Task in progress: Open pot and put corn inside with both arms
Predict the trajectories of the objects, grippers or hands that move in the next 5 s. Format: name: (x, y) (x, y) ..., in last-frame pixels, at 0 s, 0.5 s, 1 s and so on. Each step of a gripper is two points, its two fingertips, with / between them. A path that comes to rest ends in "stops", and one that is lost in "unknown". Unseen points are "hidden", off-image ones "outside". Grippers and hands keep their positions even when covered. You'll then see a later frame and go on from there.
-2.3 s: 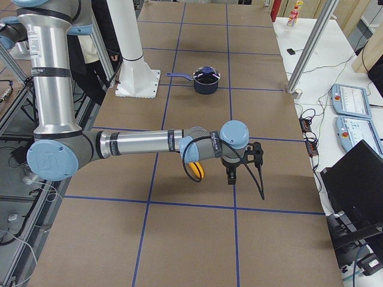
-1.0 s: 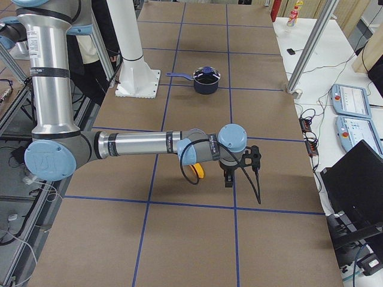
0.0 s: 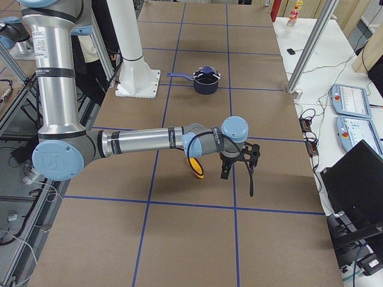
robot's left gripper: outside outside/(229, 1) (227, 10)/(227, 13) (220, 26)/(222, 30) (215, 37)/(216, 42) (213, 46)/(215, 52) (212, 56)/(214, 63) (213, 60)/(214, 68) (213, 63)/(214, 71) (211, 65)/(212, 73) (207, 67)/(207, 75)
robot's right gripper: (228, 156)/(224, 175) (221, 153)/(216, 170) (215, 153)/(210, 169) (210, 151)/(205, 167) (201, 154)/(196, 170) (200, 158)/(195, 173) (205, 158)/(199, 173) stops

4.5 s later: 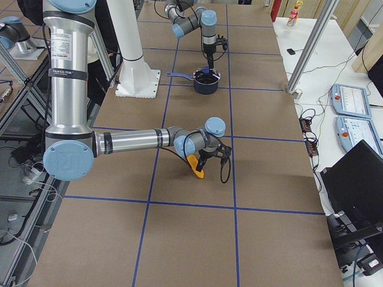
yellow corn cob: (196, 166) (196, 166) (196, 166) (196, 166) (196, 166) (196, 166) (197, 166) (197, 166) (199, 164) (200, 162) (203, 159)
glass lid with blue knob: (206, 74) (206, 74) (206, 74) (207, 71) (208, 67) (213, 49) (215, 41) (217, 33) (219, 31) stops
robot's left gripper: (210, 65)/(211, 73) (206, 67)/(207, 76) (206, 69)/(207, 75) (206, 69)/(207, 75) (207, 61)/(207, 67) (213, 43)/(212, 48) (218, 31)/(216, 35) (219, 25)/(217, 30) (220, 21)/(217, 26) (222, 23)/(219, 28) (223, 28)/(220, 32)
robot's right gripper: (205, 156)/(199, 170) (205, 155)/(199, 170) (205, 156)/(199, 170) (205, 155)/(199, 170) (206, 156)/(200, 170) (206, 160)/(199, 174) (204, 159)/(197, 173) (204, 159)/(197, 172) (204, 162)/(199, 171) (205, 159)/(201, 166) (207, 157)/(205, 162)

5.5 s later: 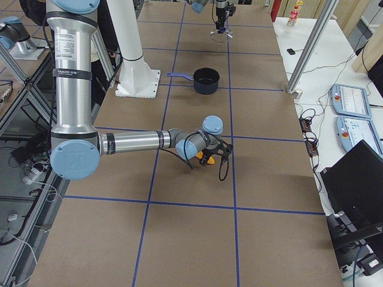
yellow corn cob: (205, 157) (205, 156) (205, 155) (208, 146) (213, 132) (217, 117) (218, 104) (215, 95) (212, 86) (208, 81) (205, 77)
robot's left gripper: (223, 29)/(220, 33) (223, 29)/(220, 33) (223, 29)/(220, 33) (223, 29)/(220, 33) (223, 31)/(220, 35) (221, 32)/(218, 36) (221, 33)/(218, 36) (222, 33)/(218, 37) (223, 30)/(219, 35) (224, 21)/(221, 25) (223, 16)/(220, 20)
robot's right gripper: (209, 156)/(205, 164) (210, 154)/(204, 164) (209, 152)/(204, 161) (208, 150)/(205, 155) (215, 131)/(212, 136) (222, 114)/(218, 119) (222, 104)/(218, 109) (219, 98)/(216, 102) (215, 86)/(211, 90) (207, 80)/(204, 84) (204, 75)/(200, 79)

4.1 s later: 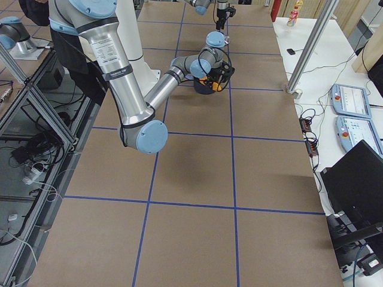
yellow corn cob: (211, 84) (208, 80) (204, 76) (203, 74) (204, 77) (203, 80) stops
robot's left gripper: (223, 28)/(219, 33) (224, 19)/(221, 23) (223, 16)/(219, 20) (222, 14)/(219, 19) (222, 15)/(218, 19) (223, 11)/(219, 16) (226, 1)/(221, 5) outside outside stops
robot's right gripper: (214, 84)/(210, 88) (205, 79)/(202, 83) (204, 75)/(201, 78) (207, 74)/(204, 78) (209, 75)/(204, 80) (223, 71)/(216, 81) (238, 88)/(234, 99) (241, 107)/(239, 121) (234, 138)/(235, 156) (225, 154)/(227, 175) (222, 157)/(222, 178)

